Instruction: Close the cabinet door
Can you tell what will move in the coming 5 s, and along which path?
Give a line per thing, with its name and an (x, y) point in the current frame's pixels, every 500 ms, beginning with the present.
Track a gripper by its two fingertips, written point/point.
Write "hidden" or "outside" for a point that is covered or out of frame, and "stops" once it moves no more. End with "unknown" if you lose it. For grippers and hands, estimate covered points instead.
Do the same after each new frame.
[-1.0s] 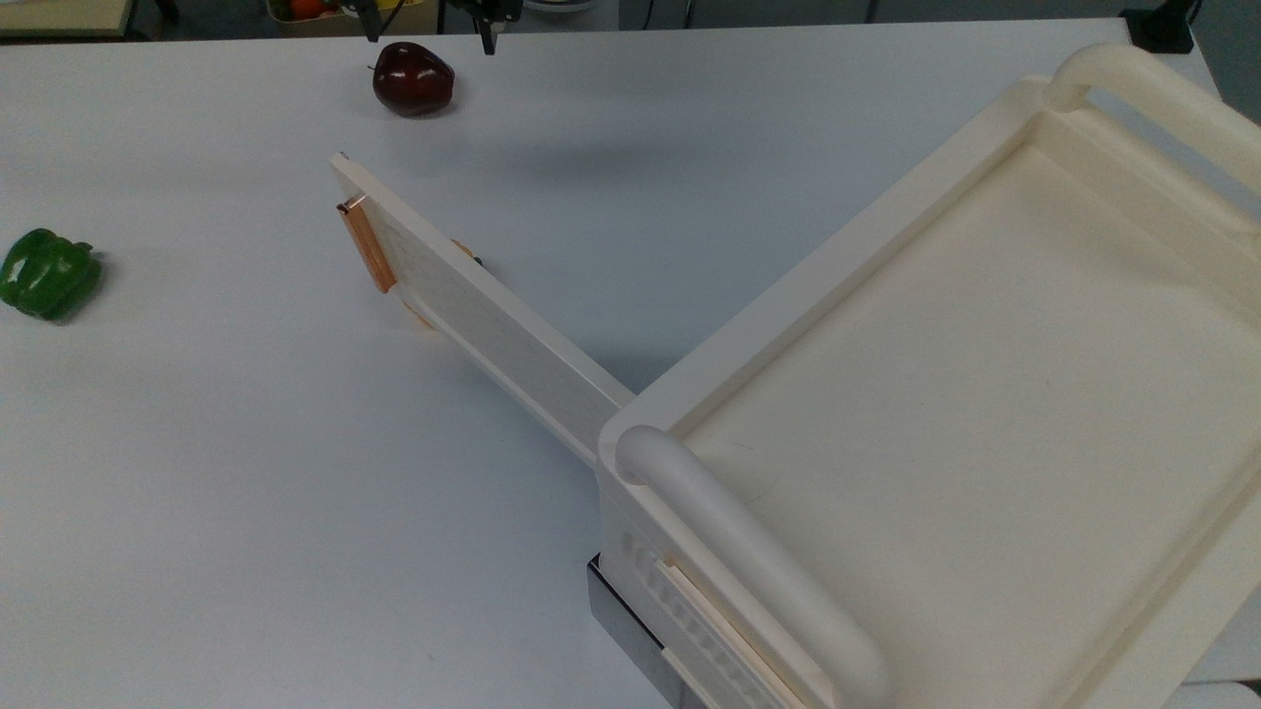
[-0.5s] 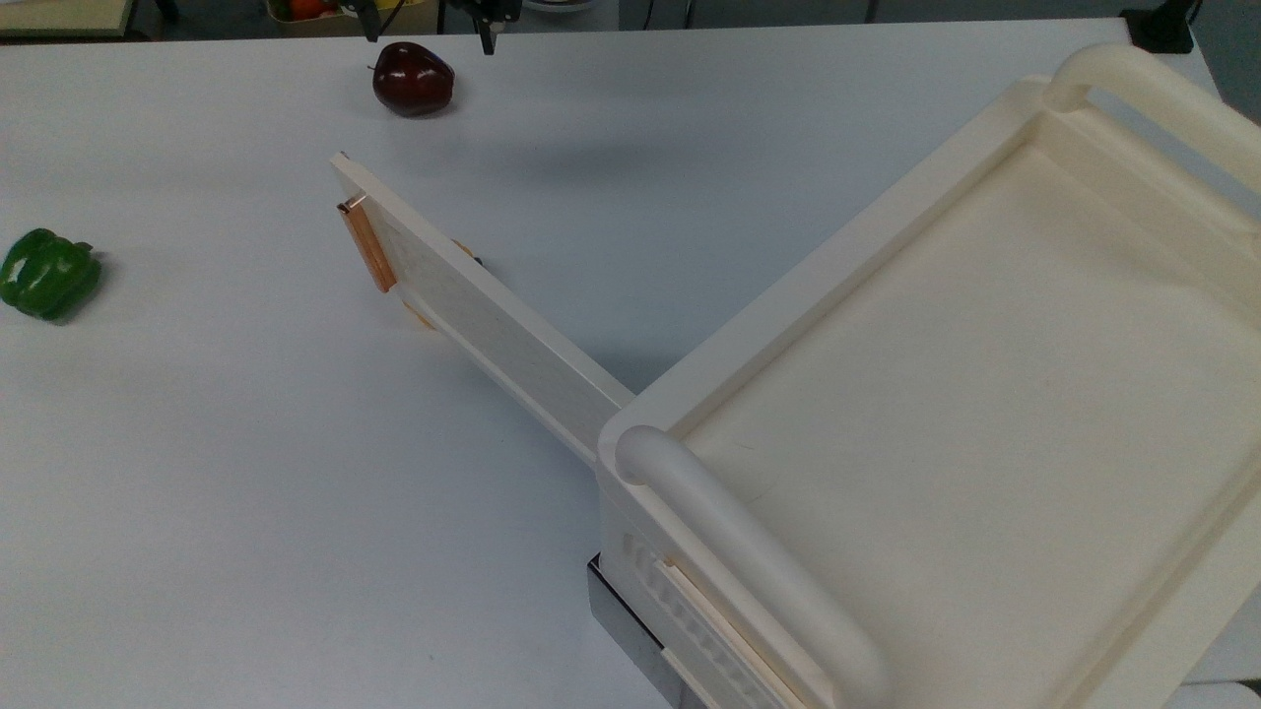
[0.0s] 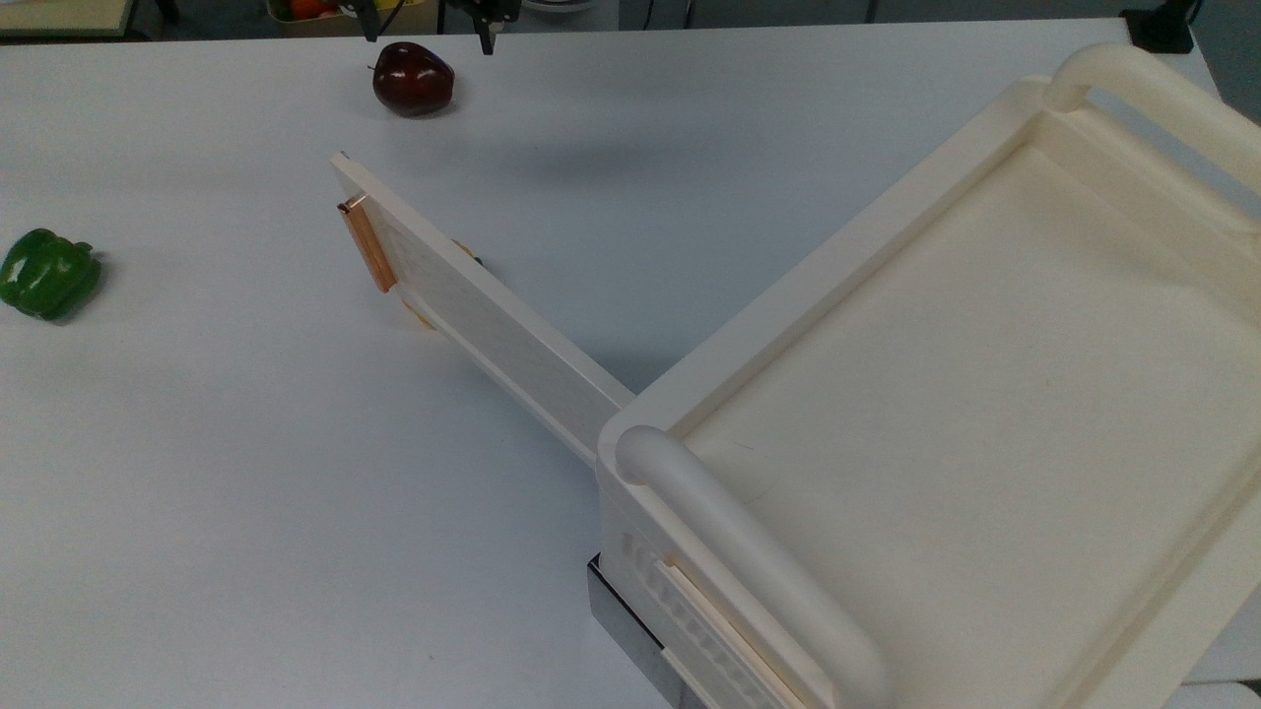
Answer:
white cabinet door: (485, 315) (485, 315) (485, 315) (485, 315) (485, 315) (485, 315) (485, 315) (483, 315) (518, 291) (583, 250) hidden
gripper: (385, 39)/(489, 50) (384, 39)/(489, 50) (391, 38)/(489, 47) (440, 46)/(450, 46) (426, 76)/(427, 76) (368, 138)/(369, 139) (271, 220)/(272, 220) (241, 273)/(241, 274) (359, 314)/(359, 315) (519, 307)/(519, 307) (672, 284)/(673, 284)

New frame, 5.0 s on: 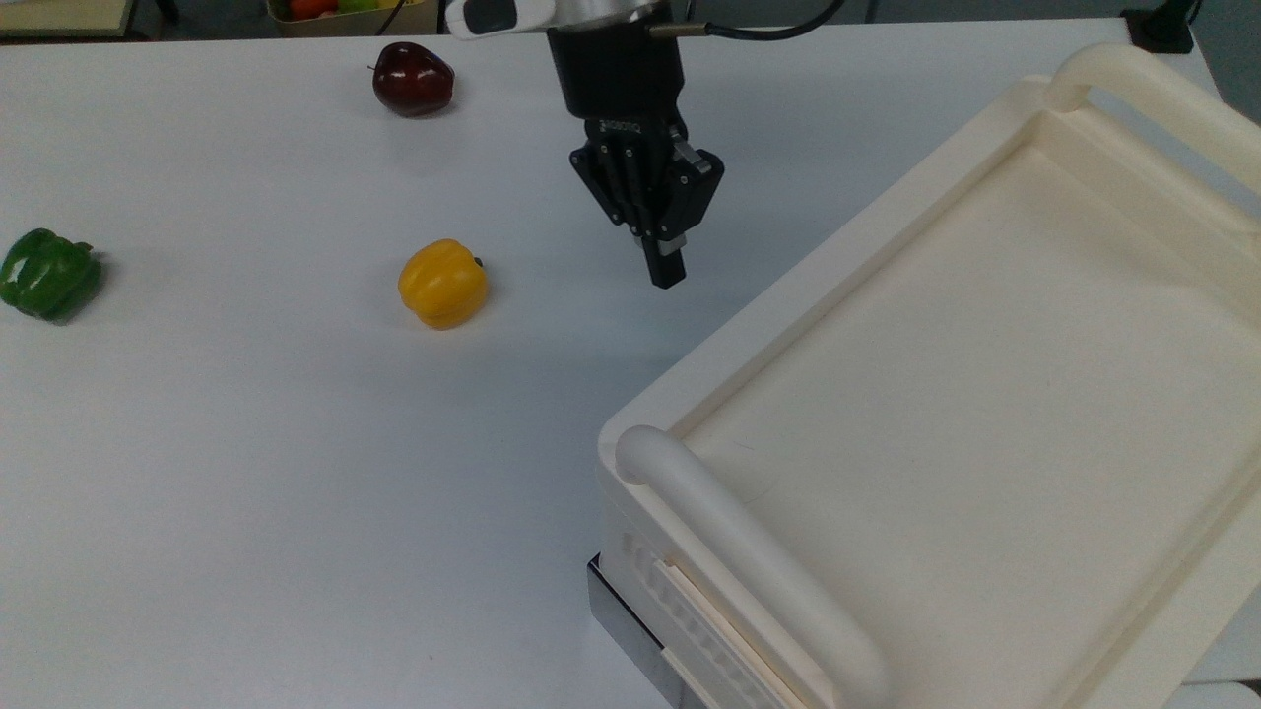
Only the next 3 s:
gripper: (668, 284)/(669, 284) (769, 264)/(770, 264) (763, 259)/(767, 260) (664, 200)/(692, 203) (473, 131)/(531, 135) (363, 54)/(470, 65) (356, 33)/(463, 45)

